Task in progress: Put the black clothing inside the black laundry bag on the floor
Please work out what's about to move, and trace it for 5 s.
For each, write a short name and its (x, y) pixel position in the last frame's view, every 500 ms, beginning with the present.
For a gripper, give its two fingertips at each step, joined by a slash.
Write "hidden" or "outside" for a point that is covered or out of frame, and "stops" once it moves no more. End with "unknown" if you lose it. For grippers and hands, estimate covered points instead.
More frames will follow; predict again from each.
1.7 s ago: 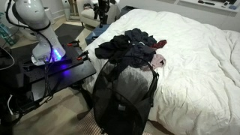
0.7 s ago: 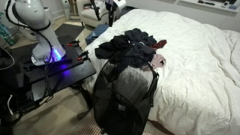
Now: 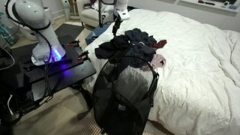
large black garment: (112, 52) (112, 52) (112, 52) (112, 52) (112, 52) (113, 51) (115, 49) (122, 43) (128, 36) (135, 30) (139, 26)
gripper: (115, 36)/(118, 29) (116, 43)/(120, 37) (116, 48)/(121, 42) (116, 49)/(121, 44) (117, 49)/(120, 46) (119, 48)/(120, 48) (123, 42)/(123, 42) (130, 26)/(130, 26) (134, 18)/(134, 17) (146, 6)/(146, 5) outside

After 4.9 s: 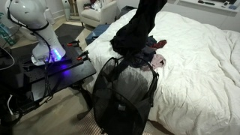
large black garment: (139, 26) (140, 27) (141, 28) (140, 34) (129, 35) (127, 40) (130, 46) (133, 61) (135, 75) (131, 83) (130, 88)
gripper: outside outside outside outside outside outside/(124, 0) (131, 16)/(133, 17) (152, 32)/(153, 32) (144, 60)/(145, 59) (135, 72)/(136, 71) (132, 75)/(134, 74)

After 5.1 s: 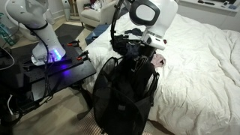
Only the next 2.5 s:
large black garment: (129, 88) (125, 102) (122, 109) stops
gripper: (132, 75)/(135, 74) (134, 72)/(140, 69) (141, 62)/(146, 57) (144, 45)/(146, 39) (141, 34)/(138, 28) (139, 30)/(135, 24)

